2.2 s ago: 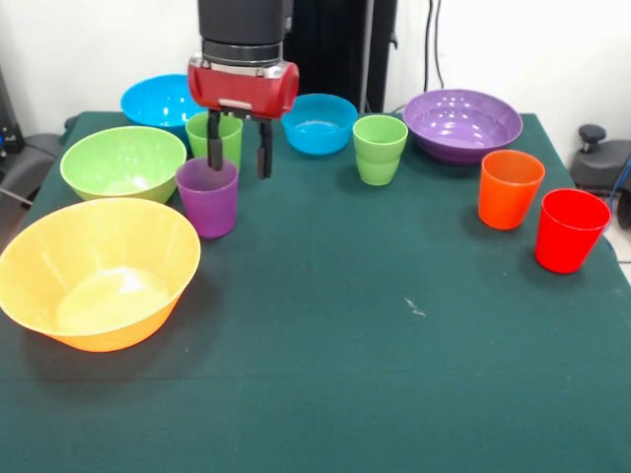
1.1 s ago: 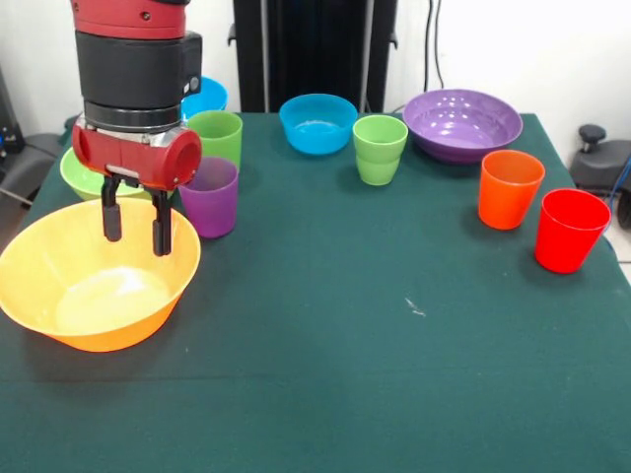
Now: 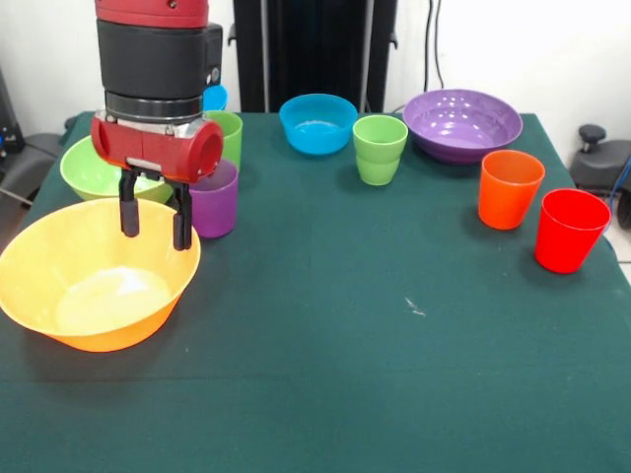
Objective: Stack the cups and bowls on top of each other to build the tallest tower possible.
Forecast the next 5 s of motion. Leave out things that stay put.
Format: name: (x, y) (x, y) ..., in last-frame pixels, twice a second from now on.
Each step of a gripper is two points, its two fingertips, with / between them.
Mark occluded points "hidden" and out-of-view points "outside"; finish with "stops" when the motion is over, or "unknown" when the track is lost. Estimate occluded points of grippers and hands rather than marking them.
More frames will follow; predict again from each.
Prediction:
gripper: (179, 247)/(142, 236) (180, 223)/(143, 212) (176, 201)/(138, 190) (280, 216)/(238, 205) (458, 251)/(408, 242) (545, 285)/(492, 275) (527, 286)/(474, 273) (425, 244)/(378, 231) (178, 197)/(151, 181) (52, 147)/(37, 131) (34, 125)/(20, 110)

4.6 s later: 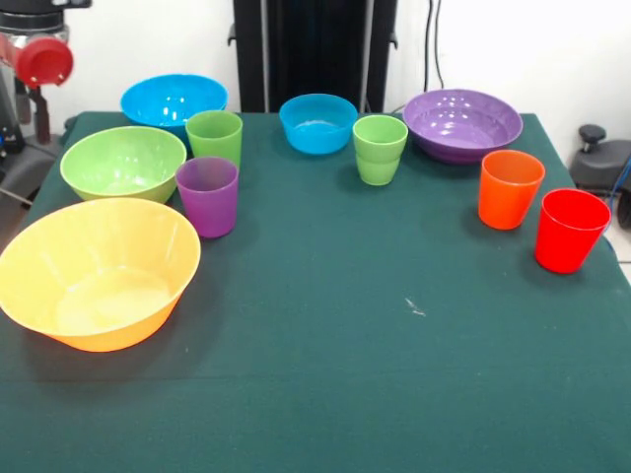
gripper: (42, 139)/(28, 123) (40, 125)/(24, 110) (69, 131)/(49, 118) (185, 159)/(155, 147) (331, 183)/(292, 175) (427, 206)/(384, 198) (379, 206)/(338, 196) (165, 182)/(139, 167) (103, 166)/(82, 150) (147, 185)/(123, 169) (168, 199)/(143, 184)

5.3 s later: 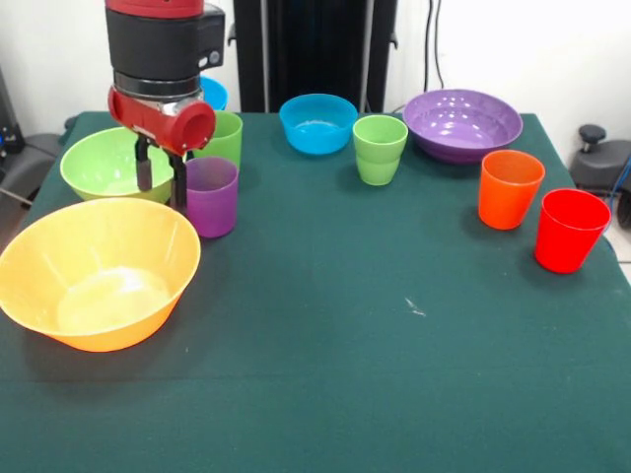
gripper: (177, 208)/(153, 193) (200, 220)/(174, 205) (221, 234)/(190, 217) (165, 231)/(134, 213) (97, 232)/(66, 212) (92, 253)/(59, 231) (118, 266)/(83, 243) (115, 258)/(78, 235) (100, 240)/(62, 216) (134, 237)/(93, 213) (198, 248)/(155, 225)

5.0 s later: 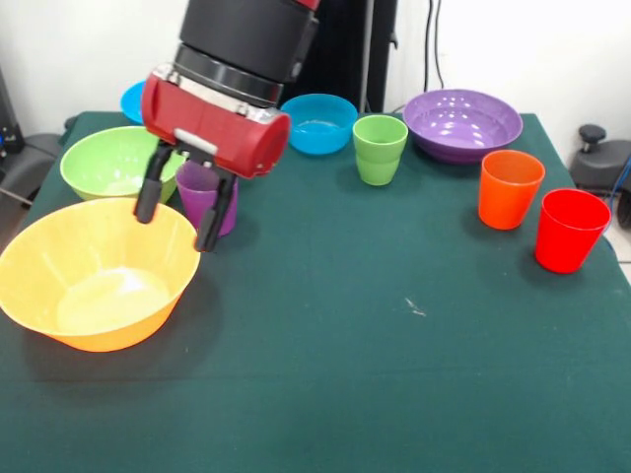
gripper: (198, 248)/(155, 225) (201, 256)/(159, 233) (184, 282)/(146, 259) (172, 306)/(137, 282) (174, 319)/(141, 296) (188, 328)/(155, 305) (182, 335)/(149, 312) (162, 334)/(129, 311) (155, 329)/(121, 305) (151, 326)/(117, 302) (156, 336)/(123, 313)

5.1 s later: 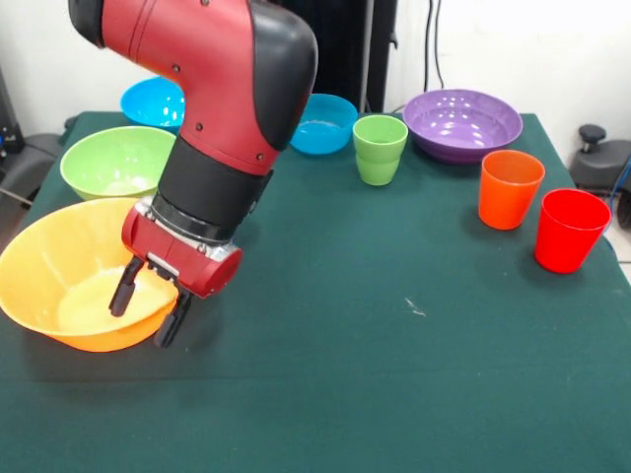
large yellow bowl: (100, 274) (77, 295) (66, 302) (70, 294) (87, 295) (130, 304) (175, 309) (199, 306) (220, 304) (243, 300) (253, 300)
gripper: (157, 342)/(125, 319) (161, 355)/(141, 341) (135, 340)/(135, 340) (141, 323)/(141, 323) (152, 320)/(152, 320) (204, 334)/(204, 334) (251, 344)/(251, 344) (272, 340)/(272, 340) (282, 336)/(282, 336) (303, 331)/(303, 331) (308, 328)/(308, 328)

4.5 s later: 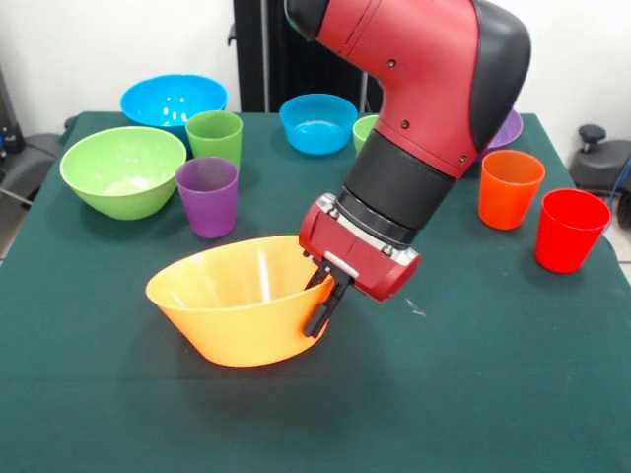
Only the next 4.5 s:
large yellow bowl: (243, 300) (253, 300) (267, 305) (269, 306) (275, 319) stops
gripper: (302, 331)/(302, 331) (307, 328)/(307, 328) (337, 343)/(303, 315) (338, 341)/(304, 313) (339, 304)/(304, 276) (349, 256)/(311, 233) (165, 255)/(152, 238) (237, 239)/(214, 223) (371, 218)/(332, 206) (343, 182)/(302, 171)

